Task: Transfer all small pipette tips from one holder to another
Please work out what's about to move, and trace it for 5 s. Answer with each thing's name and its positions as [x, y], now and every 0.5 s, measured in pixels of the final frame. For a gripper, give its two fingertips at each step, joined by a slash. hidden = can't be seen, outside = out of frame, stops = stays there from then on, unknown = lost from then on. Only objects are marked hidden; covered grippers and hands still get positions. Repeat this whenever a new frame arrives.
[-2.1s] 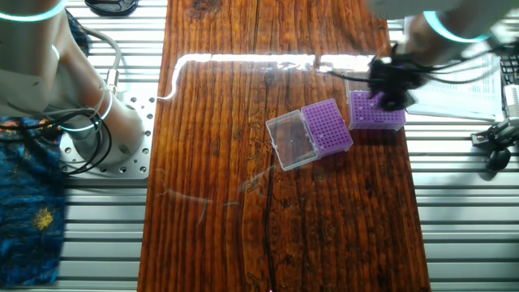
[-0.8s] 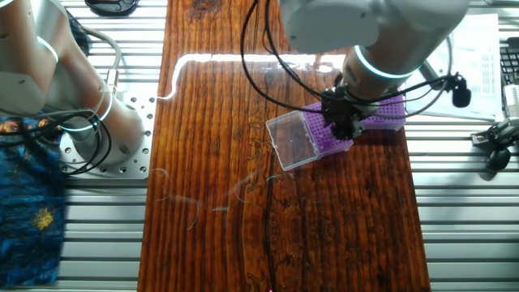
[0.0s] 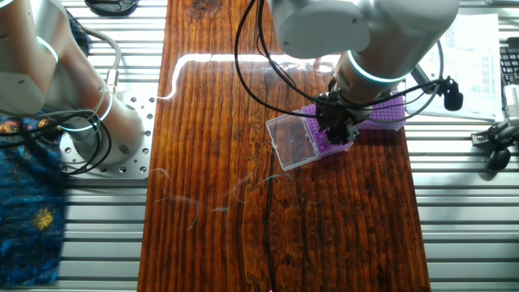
small clear pipette tip: [320, 136] [320, 136] [320, 136] [320, 136] [320, 136] [321, 135] [322, 133] [345, 120] [374, 102] [383, 100] [387, 101]
gripper: [322, 133]/[327, 140] [323, 137]/[324, 138] [322, 136]/[325, 140] [321, 135]/[325, 142] [323, 137]/[323, 138] [324, 137]/[324, 137] [326, 130]/[327, 131] [347, 120]/[348, 121] [378, 101]/[378, 102] [391, 97]/[392, 98] [392, 101]/[393, 102]

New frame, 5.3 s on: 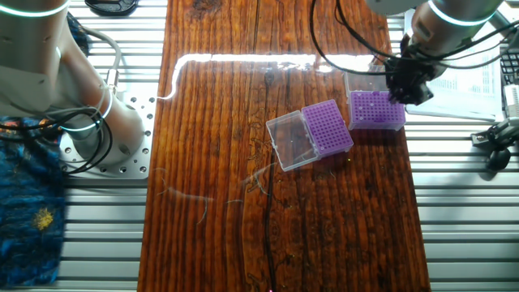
gripper: [392, 102]/[393, 102] [391, 104]/[392, 105] [391, 106]/[392, 107] [391, 106]/[392, 106] [391, 105]/[391, 106] [390, 105]/[391, 106] [390, 106]/[391, 107] [386, 106]/[396, 118] [361, 127]/[366, 134] [342, 141]/[346, 147] [330, 145]/[330, 145]

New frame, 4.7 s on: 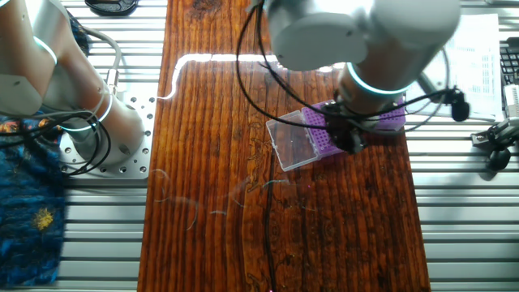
small clear pipette tip: [323, 148] [323, 148] [323, 148] [323, 148] [323, 148] [323, 148] [323, 147] [324, 147] [340, 141] [383, 118] [388, 117]
gripper: [336, 144]/[337, 145] [328, 146]/[329, 148] [325, 144]/[330, 152] [325, 146]/[328, 151] [326, 150]/[326, 150] [322, 147]/[326, 154] [323, 150]/[324, 151] [326, 148]/[326, 148] [345, 139]/[346, 140] [384, 119]/[385, 120] [404, 109]/[405, 110]

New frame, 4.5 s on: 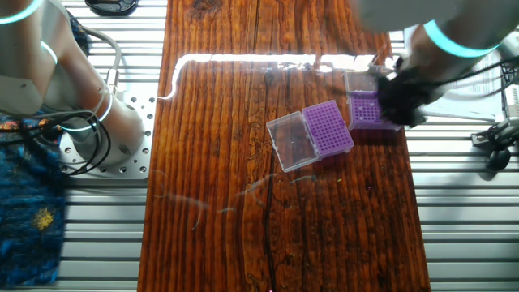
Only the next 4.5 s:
small clear pipette tip: [383, 118] [388, 117] [394, 116] [399, 115] [397, 116] [397, 116] [397, 116] [397, 116] hidden [397, 116]
gripper: [384, 119]/[385, 120] [404, 109]/[405, 110] [405, 112]/[405, 113] [401, 115]/[402, 116] [400, 116]/[401, 117] [399, 116]/[402, 119] [398, 116]/[403, 123] [386, 126]/[386, 126] [361, 131]/[361, 131] [354, 131]/[354, 131]

